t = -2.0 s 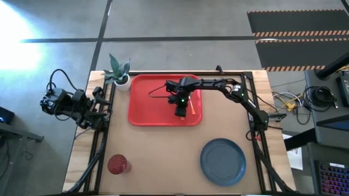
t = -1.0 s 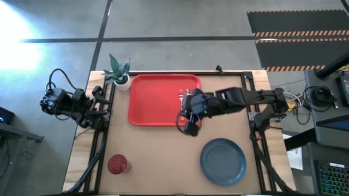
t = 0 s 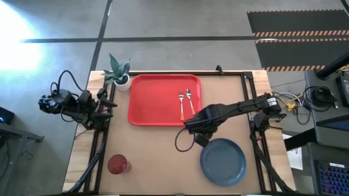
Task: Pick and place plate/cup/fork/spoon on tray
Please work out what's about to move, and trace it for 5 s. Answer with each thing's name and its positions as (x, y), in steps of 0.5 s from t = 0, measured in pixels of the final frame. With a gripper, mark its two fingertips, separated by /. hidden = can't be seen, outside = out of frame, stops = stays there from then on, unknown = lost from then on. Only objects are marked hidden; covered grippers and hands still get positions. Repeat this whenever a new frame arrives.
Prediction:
blue plate: (223, 162) (223, 162) (223, 162) (223, 162) (222, 160) (222, 160) (222, 160) (222, 160) (222, 160) (217, 160) (196, 150)
robot's right gripper: (207, 132)/(210, 129) (215, 143)/(217, 140) (211, 142)/(212, 139) (212, 145)/(213, 141) (205, 144)/(206, 140) (206, 142)/(207, 139) (209, 141)/(209, 138) (209, 141)/(209, 138) (209, 142)/(210, 139) (212, 143)/(212, 142) (201, 139)/(201, 139)

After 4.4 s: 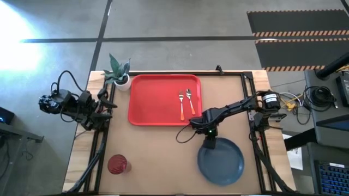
blue plate: (221, 162) (200, 152) (179, 141) (162, 127) (157, 98) (156, 103) (157, 107) (159, 107) stops
robot's right gripper: (211, 143)/(211, 140) (205, 141)/(205, 141) (183, 132)/(183, 132) (171, 107)/(171, 107) (171, 83)/(171, 83) (170, 90)/(170, 90) (170, 93)/(170, 92) (171, 92)/(171, 92) (170, 92)/(171, 90) (166, 96)/(167, 94) (170, 104)/(170, 104)

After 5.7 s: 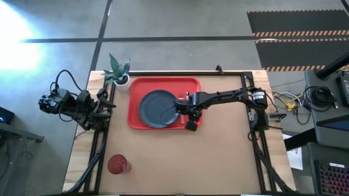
blue plate: (159, 109) (159, 109) (162, 111) (171, 117) (177, 122) (179, 125) (182, 128) (185, 130) stops
red tray: (165, 103) (165, 103) (167, 105) (176, 110) (182, 116) (184, 119) (188, 122) (190, 124) stops
orange-handled fork: (182, 108) (182, 108) (184, 110) (194, 116) (200, 122) (202, 125) (206, 129) (209, 131) stops
orange-handled spoon: (191, 104) (191, 104) (194, 106) (202, 112) (209, 119) (212, 122) (215, 126) (218, 127) stops
robot's left gripper: (116, 107)/(111, 116) (116, 107)/(111, 116) (116, 107)/(111, 116) (116, 107)/(110, 116) (116, 107)/(111, 116) (115, 107)/(110, 116) (115, 107)/(110, 116) (115, 107)/(110, 116) (120, 104)/(117, 113) (127, 126)/(126, 130) (120, 147)/(121, 151)
robot's right gripper: (194, 117)/(194, 117) (197, 124)/(197, 124) (199, 126)/(199, 126) (210, 130)/(210, 130) (214, 140)/(214, 140) (217, 144)/(217, 144) (221, 148)/(221, 148) (221, 148)/(221, 148) (198, 123)/(198, 123) (204, 101)/(204, 101) (204, 103)/(204, 103)

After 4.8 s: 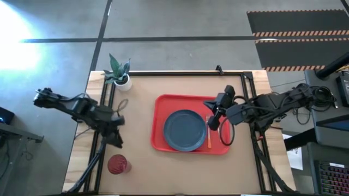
translucent red cup: (119, 164) (119, 164) (119, 164) (119, 164) (119, 164) (119, 164) (119, 164) (119, 164) (119, 164) (122, 164) (130, 153)
robot's left gripper: (123, 145)/(122, 148) (126, 137)/(127, 142) (120, 131)/(120, 138) (116, 143)/(115, 148) (116, 144)/(116, 148) (115, 151)/(116, 156) (114, 150)/(115, 156) (116, 154)/(117, 161) (116, 153)/(117, 161) (120, 159)/(120, 160) (129, 149)/(129, 149)

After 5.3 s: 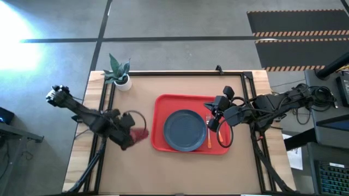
translucent red cup: (134, 138) (147, 104) (150, 101) (153, 101) (156, 100) (159, 101) (161, 102) (161, 103) (160, 104) (162, 102) (163, 102)
robot's left gripper: (130, 130)/(130, 130) (140, 94)/(140, 94) (147, 92)/(147, 92) (156, 91)/(156, 91) (157, 92)/(157, 92) (159, 94)/(159, 94) (160, 94)/(160, 94) (160, 97)/(160, 97) (163, 93)/(163, 93) stops

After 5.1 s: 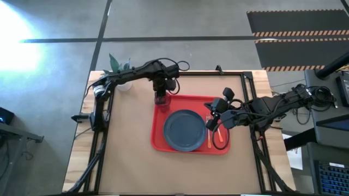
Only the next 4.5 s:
robot's left gripper: (162, 94)/(162, 96) (165, 86)/(165, 88) (156, 79)/(156, 80) (128, 86)/(128, 86) (125, 98)/(125, 98) (121, 98)/(121, 98) stops
robot's right gripper: (205, 104)/(205, 104) (205, 104)/(205, 104) (205, 107)/(205, 107) (210, 99)/(210, 99) (221, 97)/(221, 97) (217, 113)/(217, 113) (221, 131)/(221, 131) (225, 137)/(225, 137) stops

